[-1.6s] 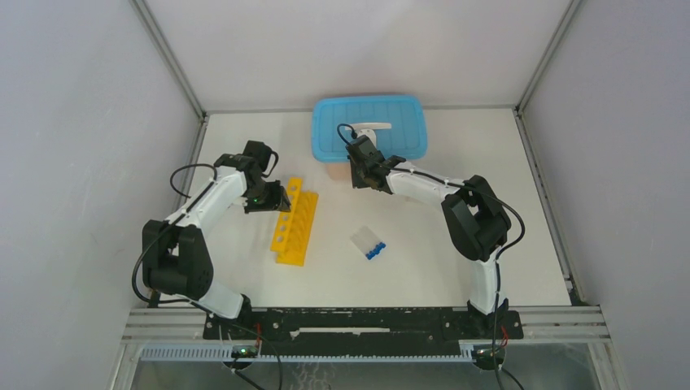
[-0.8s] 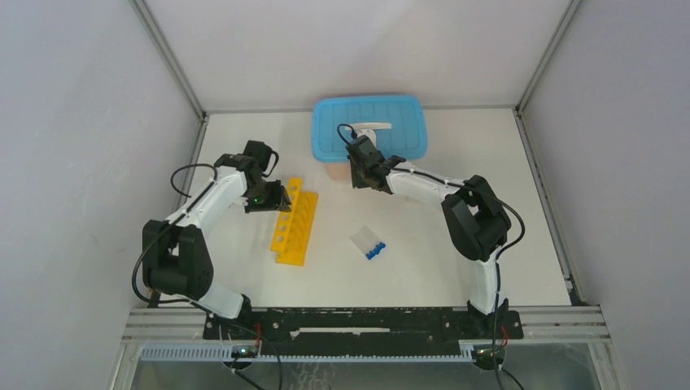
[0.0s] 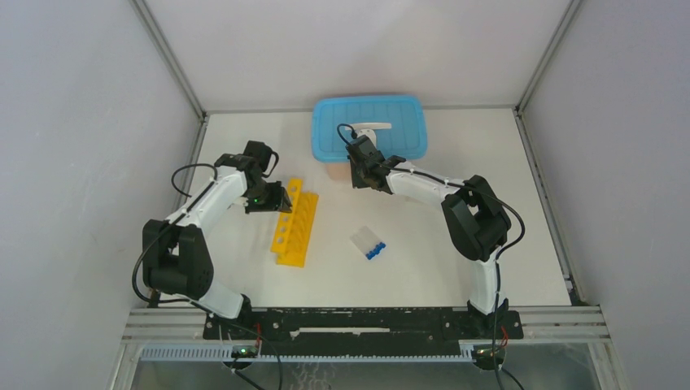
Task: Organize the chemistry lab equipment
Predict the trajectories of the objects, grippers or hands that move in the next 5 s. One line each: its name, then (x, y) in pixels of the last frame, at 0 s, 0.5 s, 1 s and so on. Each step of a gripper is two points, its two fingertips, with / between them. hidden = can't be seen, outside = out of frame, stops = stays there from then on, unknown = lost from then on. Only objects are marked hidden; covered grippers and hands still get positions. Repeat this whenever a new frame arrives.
robot's left gripper: (289, 211)/(289, 208) (290, 213)/(291, 207) (288, 207)/(289, 199) (285, 202)/(287, 193) (287, 198)/(291, 184) (293, 211)/(303, 195) (295, 214)/(306, 202) (295, 214)/(306, 203) (292, 215)/(303, 204) (278, 227)/(291, 213) (271, 231)/(288, 219)
robot's right gripper: (359, 179)/(359, 179) (359, 179)/(359, 179) (359, 179)/(359, 179) (358, 176)/(358, 176) (358, 172)/(359, 172) (373, 218)/(375, 217) (376, 236)/(379, 235) (375, 238)/(379, 238) (377, 239)/(381, 238) stops

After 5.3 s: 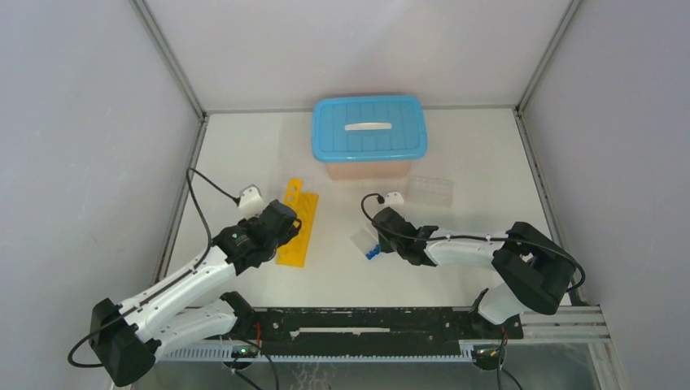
yellow test tube rack: (294, 223) (294, 223) (294, 223) (296, 223) (295, 222) (296, 221) (306, 223) (313, 221) (326, 221) (339, 221) (345, 219)
robot's left gripper: (271, 235)/(289, 224) (272, 235)/(289, 226) (274, 232)/(290, 225) (277, 229)/(293, 225) (279, 229)/(292, 227) (281, 229)/(292, 227) (291, 230)/(302, 231) (298, 226)/(309, 228) (312, 225)/(321, 229) (321, 222)/(330, 228) (328, 219)/(337, 225)
robot's right gripper: (381, 238)/(385, 237) (380, 239)/(384, 238) (380, 238)/(384, 238) (379, 237)/(383, 236) (379, 236)/(383, 235) (380, 235)/(382, 234) (381, 235)/(384, 235) (388, 234)/(390, 234) (393, 233)/(395, 233) (397, 228)/(400, 227) (400, 225)/(402, 225)

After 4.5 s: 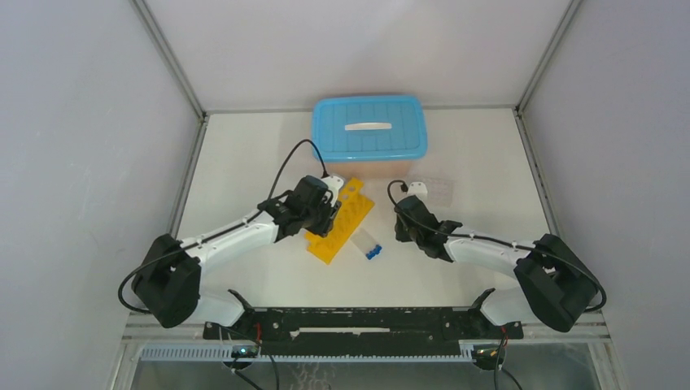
blue-capped test tube: hidden hidden hidden hidden hidden hidden (389, 197) (370, 188) (360, 184) (358, 186) (355, 191)
robot's left gripper: (322, 222)/(331, 227) (329, 218)/(337, 224) (332, 216)/(340, 222) (327, 218)/(338, 226) (323, 217)/(337, 227) (317, 208)/(334, 217) (309, 189)/(329, 194) (328, 203)/(344, 208) (336, 204)/(350, 209) (335, 197)/(348, 197) (333, 192)/(346, 189)
robot's right gripper: (398, 227)/(400, 227) (400, 225)/(402, 225) (402, 226)/(404, 225) (402, 226)/(405, 225) (403, 226)/(405, 225) (405, 226)/(407, 226) (390, 204)/(392, 205) (368, 195)/(369, 196) (360, 184)/(360, 184) (357, 187)/(358, 187) (356, 195)/(356, 196)

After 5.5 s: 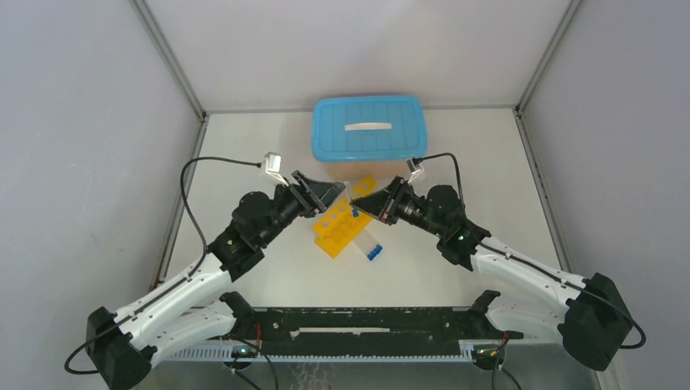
blue-capped test tube: (351, 199) (353, 189) (354, 182) (349, 195) (345, 204) (343, 204) (342, 205) stops
robot's right gripper: (351, 203)/(352, 203) (355, 189)/(355, 190) (355, 186)/(355, 186) (350, 203)/(350, 204) (344, 210)/(344, 210) stops

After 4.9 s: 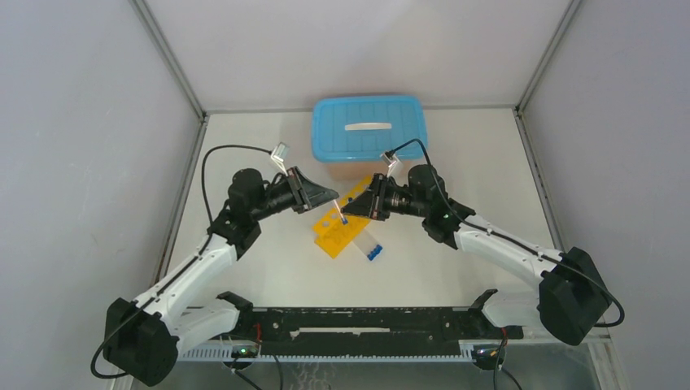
blue-capped test tube: (339, 208) (335, 205) (323, 198) (314, 193) stops
robot's left gripper: (336, 193)/(337, 193) (332, 192)/(333, 191) (314, 187)/(315, 186) (299, 180)/(299, 178) (297, 178)/(297, 177) (300, 182)/(300, 180) (302, 185)/(302, 183) stops
robot's right gripper: (342, 210)/(343, 210) (342, 208)/(345, 209) (348, 197)/(352, 199) (340, 192)/(345, 194) (333, 192)/(338, 194) (328, 189)/(332, 192) (326, 191)/(330, 193) (324, 193)/(329, 195) stops

